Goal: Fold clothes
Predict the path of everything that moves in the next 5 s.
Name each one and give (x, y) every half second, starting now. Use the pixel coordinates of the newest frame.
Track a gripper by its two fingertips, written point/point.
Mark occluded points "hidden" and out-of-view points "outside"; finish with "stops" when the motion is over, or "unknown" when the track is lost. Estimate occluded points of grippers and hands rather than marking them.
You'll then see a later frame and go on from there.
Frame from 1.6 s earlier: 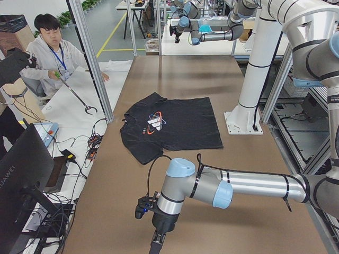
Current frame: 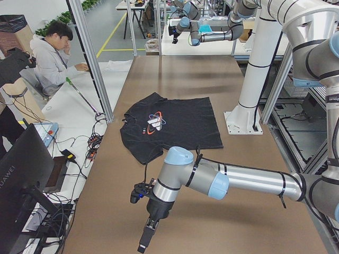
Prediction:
left gripper: (140, 252)/(142, 251) (131, 235)/(134, 234) (123, 218)/(125, 217) (121, 203)/(123, 202) (125, 192)/(127, 191) (131, 183)/(133, 182) (137, 174)/(139, 174) (140, 169)/(142, 168) (141, 165)/(143, 165) (142, 157)/(143, 157) (143, 145)/(144, 145)
right gripper: (173, 43)/(175, 43) (170, 45)/(172, 45) (168, 47)/(170, 47) (162, 55)/(164, 55) (160, 62)/(162, 62) (160, 69)/(162, 69) (160, 76)/(162, 76) (160, 80)/(162, 79) stops

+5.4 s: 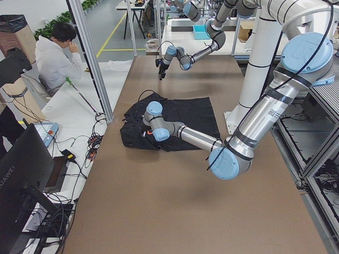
left gripper: (143, 136)/(144, 136) (147, 126)/(148, 126) (149, 123)/(150, 123) (149, 124)/(150, 124) (148, 125)/(150, 125) (148, 126)/(150, 126) (148, 127)/(150, 126) (148, 128)/(150, 127) (148, 128)/(150, 127) (147, 127)/(149, 126) (146, 126)/(148, 126)
right gripper: (160, 80)/(162, 79) (160, 80)/(162, 79) (159, 81)/(160, 81) (156, 84)/(158, 84) (154, 87)/(156, 86) (154, 89)/(155, 89) (154, 91)/(155, 91) (154, 93)/(155, 93) (154, 93)/(155, 93) (151, 93)/(152, 93) (149, 94)/(150, 94)

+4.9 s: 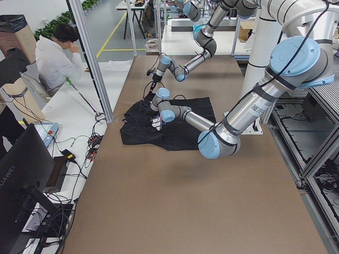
left gripper: (146, 126)/(148, 125) (146, 127)/(148, 126) (145, 128)/(147, 127) (145, 128)/(147, 128) (157, 131)/(160, 130) (172, 133)/(174, 133) (186, 136)/(189, 135) (201, 141)/(204, 140) (216, 146)/(220, 145) (222, 148)/(225, 147) (223, 148)/(225, 147)
right gripper: (149, 94)/(150, 94) (148, 97)/(149, 97) (147, 100)/(148, 100) (146, 103)/(147, 103) (157, 103)/(158, 103) (169, 102)/(170, 102) (180, 100)/(182, 100) (189, 98)/(192, 98) (198, 97)/(201, 97) (202, 96)/(204, 96) (202, 96)/(204, 96)

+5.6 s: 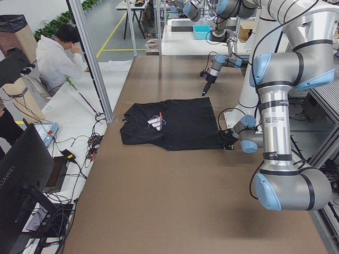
left gripper: (223, 149)/(225, 148) (223, 148)/(224, 148) (223, 148)/(224, 148) (222, 148)/(224, 148) (222, 148)/(224, 148) (222, 148)/(224, 148) (222, 148)/(224, 148) (222, 148)/(224, 148) (222, 148)/(224, 148) (222, 148)/(224, 148) (219, 140)/(220, 140)

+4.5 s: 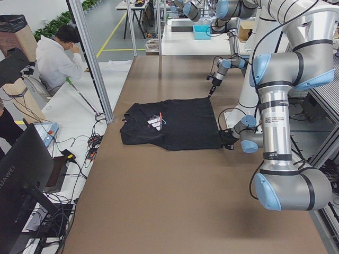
black printed T-shirt: (172, 124) (171, 124) (169, 123) (170, 123) (179, 121) (185, 121) (187, 123) (182, 124) (178, 125) (175, 126) (174, 126)
left gripper: (222, 148)/(224, 148) (218, 140)/(219, 140) (214, 132)/(215, 132) (212, 124)/(213, 124) (222, 120)/(223, 120) (226, 118)/(227, 118) (222, 117)/(223, 117) (206, 120)/(207, 120) (189, 125)/(190, 125) (173, 130)/(174, 130) (165, 138)/(166, 138)
right gripper: (208, 97)/(209, 97) (205, 94)/(206, 94) (201, 91)/(202, 91) (200, 88)/(201, 88) (216, 83)/(217, 83) (222, 80)/(223, 80) (219, 81)/(220, 81) (201, 88)/(202, 88) (187, 83)/(188, 83) (175, 81)/(176, 81) (166, 88)/(168, 88)

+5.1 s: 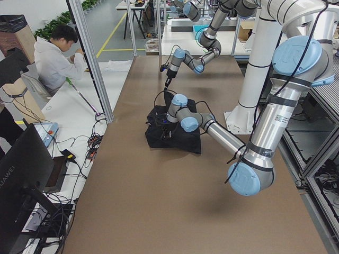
black printed T-shirt: (174, 126) (173, 127) (171, 128) (169, 129) stops
left gripper: (162, 140)/(163, 140) (160, 142)/(161, 142) (157, 145)/(158, 145) (154, 148)/(156, 148) (161, 148)/(163, 148) (169, 149)/(171, 149) (177, 150)/(179, 150) (184, 154)/(187, 154) (189, 157)/(192, 157) stops
right gripper: (164, 91)/(165, 91) (162, 93)/(163, 93) (160, 96)/(162, 96) (159, 98)/(160, 98) (159, 99)/(160, 99) stops

